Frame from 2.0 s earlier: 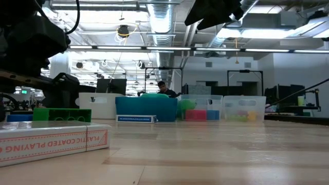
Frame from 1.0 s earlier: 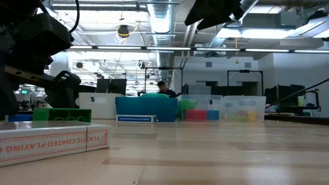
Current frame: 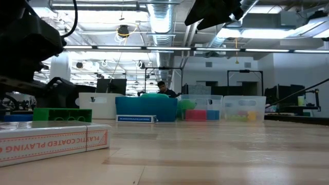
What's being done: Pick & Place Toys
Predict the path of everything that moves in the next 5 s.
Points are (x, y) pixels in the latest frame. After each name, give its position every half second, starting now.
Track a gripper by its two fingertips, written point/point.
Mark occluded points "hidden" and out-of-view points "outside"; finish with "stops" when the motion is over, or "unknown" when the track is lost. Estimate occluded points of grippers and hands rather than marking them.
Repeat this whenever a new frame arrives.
blue toy block: (19, 119) (18, 119) (36, 96) (54, 73) (91, 35) (124, 3) (134, 1) hidden hidden hidden (153, 7)
robot's left gripper: (64, 126)/outside (65, 128)/outside (59, 131)/(10, 130) (66, 103)/(24, 91) (121, 41)/(115, 22) (129, 9)/outside outside outside outside outside outside
robot's right gripper: (186, 24)/(197, 29) (186, 25)/(197, 29) (186, 24)/(197, 29) (186, 24)/(196, 29) (187, 25)/(196, 27) outside outside outside outside outside outside

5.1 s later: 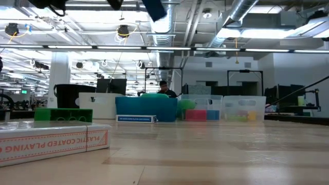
blue toy block: (153, 7) (211, 57) (241, 78) (233, 90) (235, 103) (237, 114) stops
green toy block: (63, 116) (63, 116) (63, 116) (63, 116) (63, 116) (63, 116) (63, 116) (63, 116) (63, 116) (63, 116) (46, 116)
robot's left gripper: outside outside outside outside outside (124, 11)/outside (122, 75)/(92, 60) (107, 73)/(53, 88) (103, 95)/(47, 114) (103, 105)/(55, 125) (70, 121)/(22, 132)
robot's right gripper: outside (202, 55)/(205, 53) (231, 76)/(235, 74) (225, 90)/(230, 89) (219, 89)/(229, 87) (195, 48)/(203, 53) (196, 24)/(202, 35) (196, 25)/(202, 36) (196, 25)/(202, 36) (197, 26)/(202, 37) (197, 30)/(203, 40)

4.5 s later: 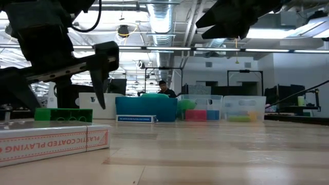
green toy block: (63, 116) (46, 116) (45, 115) (105, 54) (120, 9) hidden hidden hidden hidden hidden hidden
robot's left gripper: (103, 105)/(55, 125) (70, 121)/(22, 132) (53, 128)/(32, 130) (96, 83)/(85, 83) (127, 11)/(123, 3) outside outside outside outside outside outside
robot's right gripper: (197, 26)/(202, 37) (197, 30)/(203, 40) (195, 51)/(201, 58) (184, 25)/(190, 34) outside outside outside outside outside outside outside

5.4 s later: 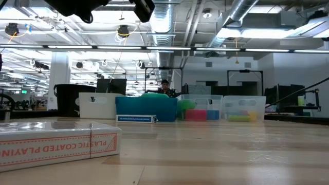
green toy block: hidden hidden hidden hidden hidden hidden (227, 61) (234, 84) (235, 94) (235, 101) (234, 108)
robot's left gripper: outside outside outside outside (157, 1)/outside outside outside (114, 14)/outside (113, 10)/outside (121, 16)/outside (128, 75)/(122, 68)
robot's right gripper: outside outside outside outside outside (193, 28)/(193, 28) (229, 61)/(229, 61) (227, 87)/(227, 87) (225, 95)/(230, 94) (206, 82)/(211, 80) (178, 47)/(184, 51)

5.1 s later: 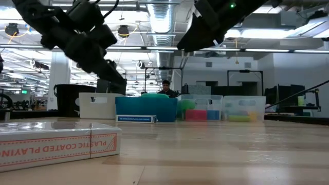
blue and white playing card box: (136, 119) (136, 119) (140, 119) (145, 119) (145, 119) (145, 119) (145, 119) (145, 119) (145, 119) (147, 120) (154, 121)
robot's left gripper: (127, 82)/(120, 76) (121, 103)/(115, 106) (124, 117)/(117, 122) (124, 117)/(117, 120) (131, 107)/(128, 113) (132, 107)/(127, 113) (133, 106)/(129, 111) (134, 112)/(131, 118) (136, 112)/(133, 118) (133, 117)/(128, 122) (134, 114)/(126, 118)

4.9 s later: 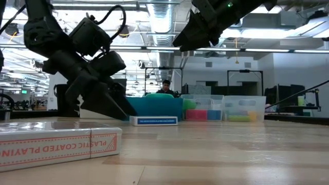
blue and white playing card box: (154, 121) (153, 121) (153, 121) (153, 121) (152, 121) (152, 121) (153, 121) (157, 116) (141, 64) (124, 60) (109, 71)
robot's left gripper: (133, 118)/(122, 121) (138, 99)/(137, 99) (132, 95)/(136, 94) (139, 113)/(144, 118) (140, 108)/(148, 113) (136, 112)/(143, 119) (136, 120)/(142, 123) (141, 117)/(147, 117) (138, 61)/(146, 58) (102, 56)/(113, 60) (98, 70)/(109, 73)
robot's right gripper: (174, 45)/(180, 50) (174, 45)/(180, 50) (174, 45)/(180, 51) (174, 42)/(180, 49) (174, 43)/(180, 49) (174, 43)/(180, 49) (174, 43)/(181, 49) (174, 43)/(180, 49) (170, 33)/(176, 41) stops

